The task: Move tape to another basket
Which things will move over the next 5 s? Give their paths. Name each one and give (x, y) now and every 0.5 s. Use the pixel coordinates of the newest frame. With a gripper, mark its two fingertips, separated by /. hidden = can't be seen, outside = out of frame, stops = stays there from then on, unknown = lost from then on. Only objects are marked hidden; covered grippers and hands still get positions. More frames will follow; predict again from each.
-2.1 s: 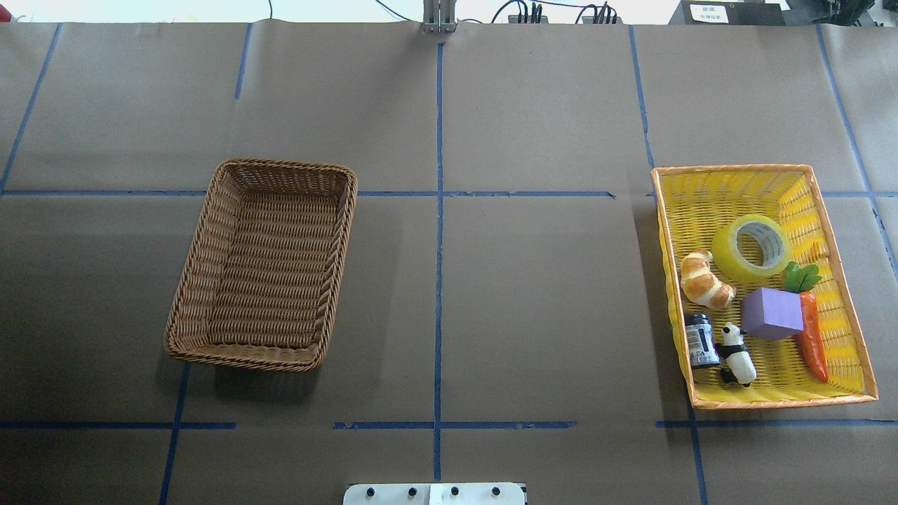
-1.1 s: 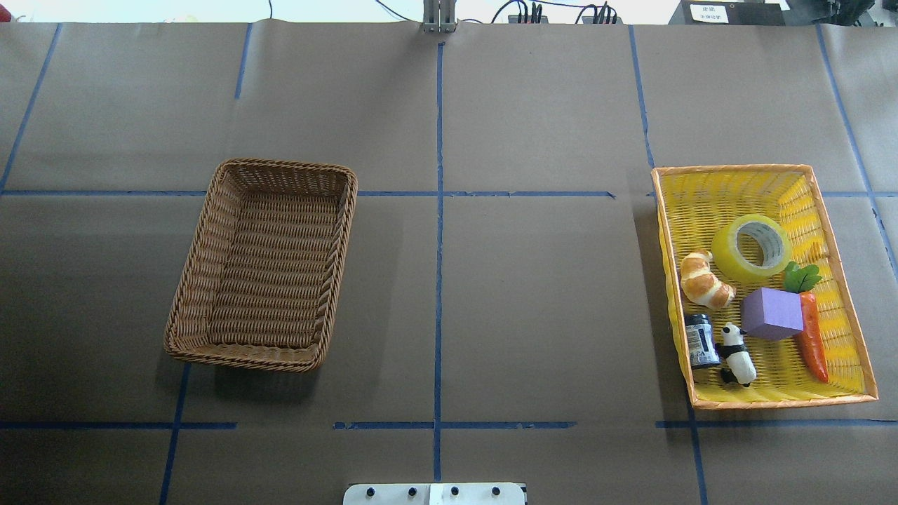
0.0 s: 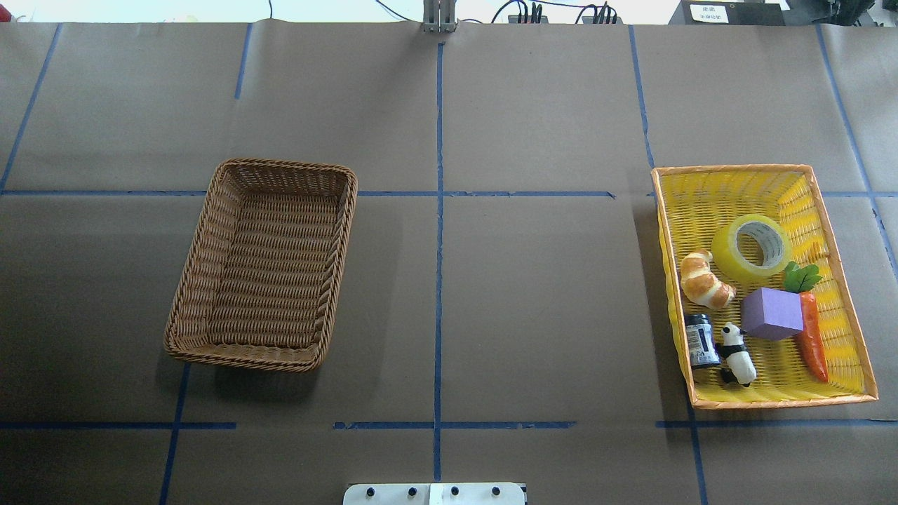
yellow tape roll: (751, 248) (751, 248) (751, 248) (751, 248) (751, 248) (751, 248) (750, 248) (752, 242) (751, 217) (721, 177) (629, 164)
robot's right gripper: outside (886, 188)/outside (796, 208)/(845, 206) (757, 225)/(804, 220) (754, 240)/(800, 234) (747, 251)/(793, 246) (750, 252)/(786, 248) (765, 249)/(774, 248) (772, 220)/(782, 219) (736, 178)/(745, 179) (633, 173)/(643, 177)

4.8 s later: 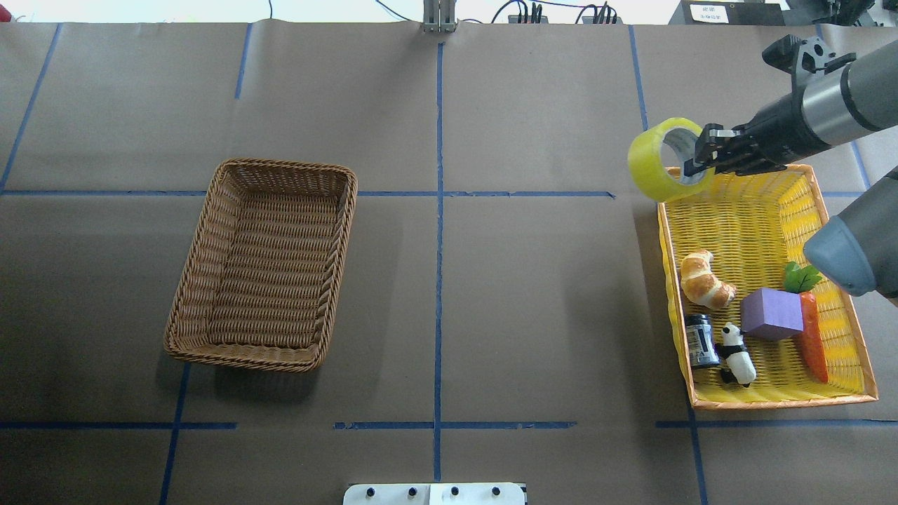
yellow tape roll: (671, 160) (570, 170) (491, 204) (430, 243) (405, 271) (385, 304) (367, 344) (362, 348) stops
robot's left gripper: outside outside/(13, 169) (141, 195)/(180, 174) (191, 211)/(219, 174) (216, 212)/(223, 154) (240, 235)/(226, 164) (278, 257)/(260, 182) (307, 298)/(294, 224) (332, 336)/(323, 264) (352, 358)/(345, 284) (367, 375)/(361, 301)
robot's right gripper: (682, 171)/(692, 174) (580, 185)/(590, 191) (507, 223)/(517, 230) (439, 261)/(448, 269) (415, 286)/(422, 294) (393, 319)/(399, 327) (377, 360)/(384, 368) (370, 369)/(377, 376) stops

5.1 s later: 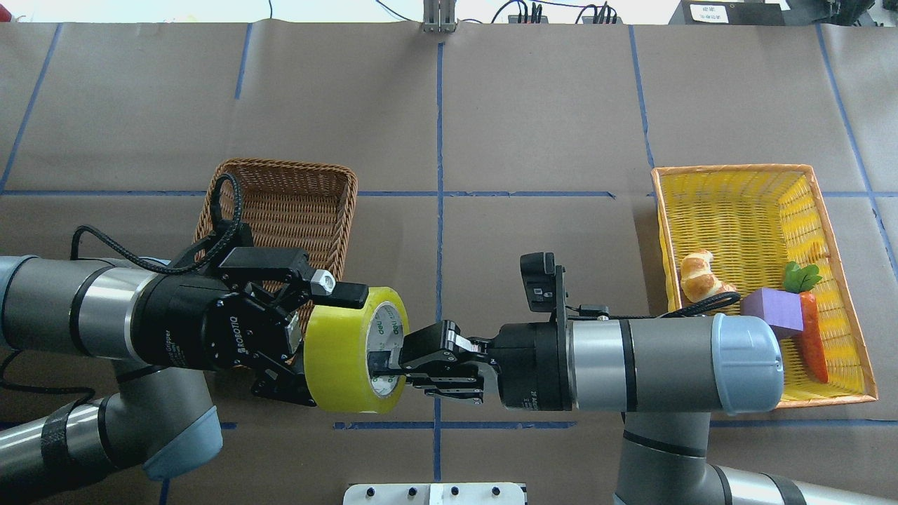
yellow tape roll: (356, 349) (357, 354) (351, 379) (317, 349) (266, 296) (234, 245) (238, 229) (249, 246) (252, 261) (241, 262) (246, 255)
robot's left gripper: (369, 377)/(362, 303) (379, 373)/(375, 320) (382, 358)/(381, 344) (371, 352)/(369, 338) (296, 274)/(296, 261) (262, 227)/(265, 216) (271, 218)/(277, 210) (279, 229)/(287, 225) (286, 265)/(295, 264) (269, 270)/(280, 271) (278, 260)/(288, 263)
robot's right gripper: (367, 363)/(374, 370) (367, 361)/(375, 369) (366, 345)/(397, 380) (368, 341)/(399, 377) (374, 327)/(404, 363) (395, 275)/(425, 311) (428, 226)/(471, 256) (489, 197)/(543, 214) (582, 176)/(640, 177) (646, 162)/(706, 155) (688, 157)/(747, 148)

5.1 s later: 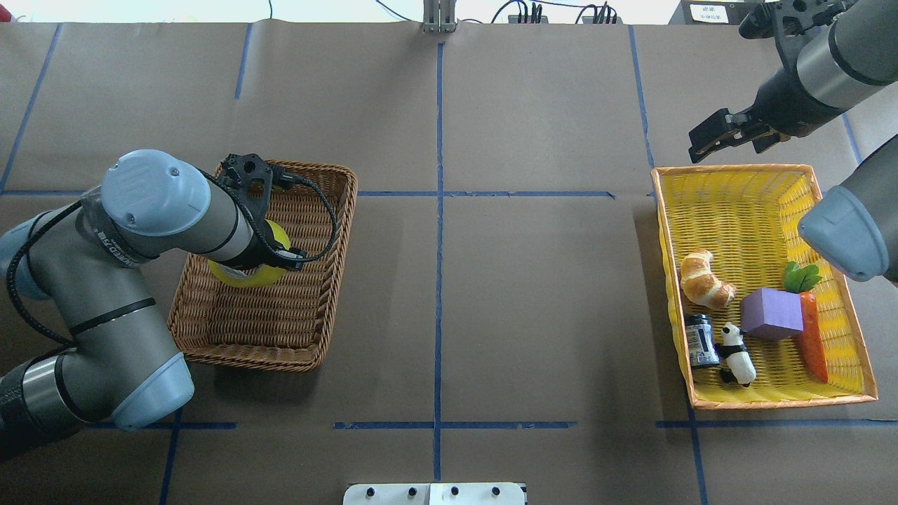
yellow tape roll: (248, 254) (274, 258) stops
robot's left gripper: (278, 260)/(289, 263) (256, 247)/(292, 258) (185, 204)/(241, 221) (15, 156)/(71, 171) outside outside outside outside stops
robot's right gripper: (692, 158)/(750, 148) (704, 158)/(762, 150) (772, 154)/(826, 142) (884, 176)/outside outside outside outside outside outside outside outside

